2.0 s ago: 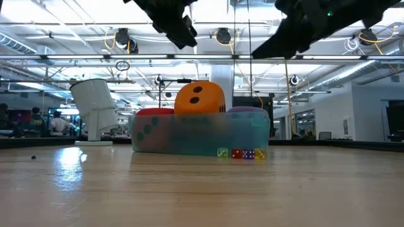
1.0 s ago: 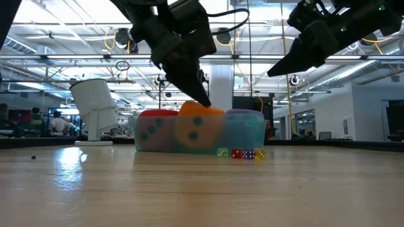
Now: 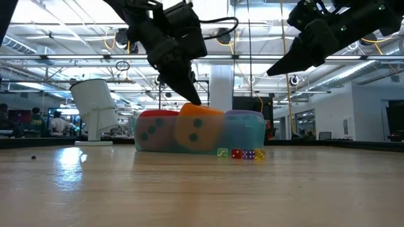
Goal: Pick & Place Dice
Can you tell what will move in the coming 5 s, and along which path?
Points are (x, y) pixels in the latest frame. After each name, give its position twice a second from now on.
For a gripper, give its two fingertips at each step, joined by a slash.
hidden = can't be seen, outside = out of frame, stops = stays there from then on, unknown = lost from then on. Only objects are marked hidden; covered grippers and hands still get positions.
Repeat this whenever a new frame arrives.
translucent teal plastic bin: (200, 134) (201, 134) (201, 134) (202, 134) (211, 134) (217, 133) stops
large orange foam die: (199, 127) (197, 131) (196, 131) (198, 131) (208, 131) (216, 129) (220, 131) stops
large red foam die: (157, 130) (158, 131) (158, 131) (159, 130) (168, 130) (174, 128) stops
large purple foam die: (243, 131) (242, 132) (242, 132) (244, 132) (253, 132) stops
robot's left gripper: (195, 114)/(195, 114) (184, 129)/(184, 129) (172, 83)/(172, 83) (133, 124)/(133, 124) (148, 148)/(148, 148) (158, 141)/(158, 141) (153, 143)/(153, 143) (134, 144)/(134, 144) (136, 61)/(136, 61) (114, 70)/(114, 70) (112, 84)/(112, 84)
robot's right gripper: (269, 70)/(269, 70) (269, 69)/(269, 69) (271, 72)/(271, 72) (287, 102)/(287, 102) (280, 131)/(280, 131) (274, 130)/(274, 130) (272, 129)/(272, 129) (279, 124)/(279, 124) (281, 81)/(281, 81) (279, 65)/(279, 65) (271, 71)/(270, 72)

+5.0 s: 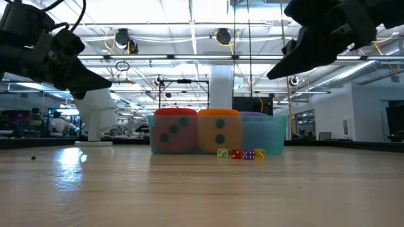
large orange foam die: (220, 131) (220, 131) (221, 131) (223, 131) stops
large red foam die: (175, 130) (175, 130) (176, 130) (178, 130) (183, 129) (186, 130) stops
large purple foam die: (254, 132) (254, 132) (254, 132) (255, 132) (254, 132) (250, 132) (244, 133) stops
robot's left gripper: (112, 84)/(112, 84) (113, 84)/(113, 83) (115, 82)/(115, 81) (115, 83)/(114, 82) (115, 83)/(114, 82) (115, 83)/(114, 82) (115, 82)/(115, 81) (110, 74)/(109, 74) (131, 75)/(131, 75) (181, 120)/(181, 120) (190, 126)/(190, 126)
robot's right gripper: (271, 71)/(270, 72) (263, 112)/(255, 110) (256, 142)/(249, 139) (263, 150)/(255, 147) (245, 133)/(241, 130) (239, 132)/(239, 129) (229, 124)/(228, 124) (224, 110)/(225, 111) (249, 77)/(249, 78) (260, 81)/(260, 81) (263, 77)/(263, 77)

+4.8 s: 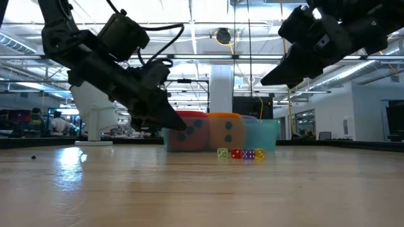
small yellow die: (259, 154) (259, 154) (259, 154) (259, 154) (259, 154) hidden hidden hidden (280, 153) (282, 151) (274, 127)
small purple die: (249, 154) (249, 154) (249, 154) (249, 154) (249, 154) (248, 154) (261, 132) (266, 148) (269, 154) stops
robot's left gripper: (189, 128)/(189, 128) (188, 96)/(188, 96) (132, 44)/(132, 44) (122, 39)/(122, 39) (121, 43)/(121, 42) stops
robot's right gripper: (262, 79)/(262, 80) (263, 79)/(260, 82) (263, 121)/(256, 123) (261, 153)/(253, 149) (261, 168)/(255, 165) (263, 174)/(261, 173) (264, 131)/(261, 131) (275, 157)/(273, 157) (276, 159)/(271, 157) (283, 155)/(275, 153) (276, 148)/(274, 147)

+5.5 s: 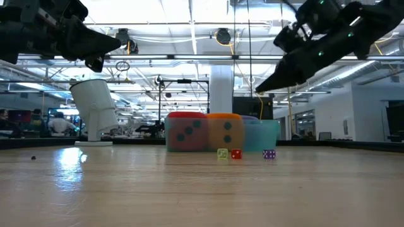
small purple die: (269, 154) (269, 154) (269, 154) (269, 154) (269, 154) (269, 154) hidden hidden hidden (278, 55) (295, 84)
robot's right gripper: (257, 86)/(257, 86) (247, 112)/(248, 111) (243, 96)/(244, 97) (255, 61)/(255, 61) (269, 110)/(265, 110) (278, 150)/(262, 144) (272, 162)/(264, 159) (271, 161)/(269, 160) (259, 101)/(257, 102) (277, 50)/(275, 52) (296, 77)/(295, 78)

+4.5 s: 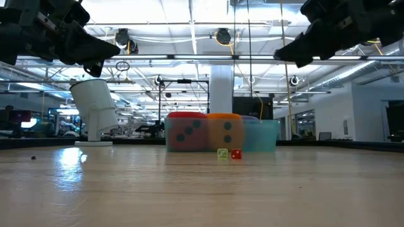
small purple die: (278, 55) (295, 84) (274, 61) (258, 113) hidden hidden hidden hidden hidden hidden hidden
robot's right gripper: (277, 50)/(275, 52) (296, 77)/(295, 78) (274, 54)/(274, 56) (257, 108)/(257, 108) (255, 126)/(255, 126) (250, 121)/(251, 120) (254, 121)/(254, 121) (251, 108)/(247, 97) (255, 113)/(252, 106) (249, 111)/(249, 110) (252, 110)/(252, 105)

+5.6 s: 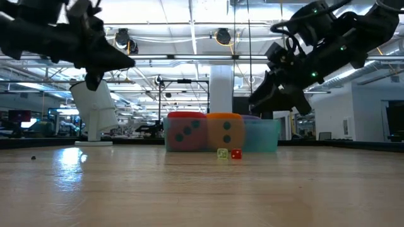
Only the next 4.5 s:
robot's left gripper: (135, 63)/(135, 62) (196, 50)/(196, 50) (253, 62)/(253, 62) (261, 84)/(261, 83) (255, 90)/(255, 90) outside (128, 16)/(128, 16) (123, 32)/(123, 32) stops
robot's right gripper: (251, 107)/(249, 98) (253, 111)/(251, 99) (250, 104)/(249, 92) (248, 102)/(249, 91) (247, 96)/(248, 85) (263, 71)/(259, 76) (264, 29)/(257, 45) (260, 76)/(257, 84) (235, 121)/(240, 123) (238, 145)/(244, 145)

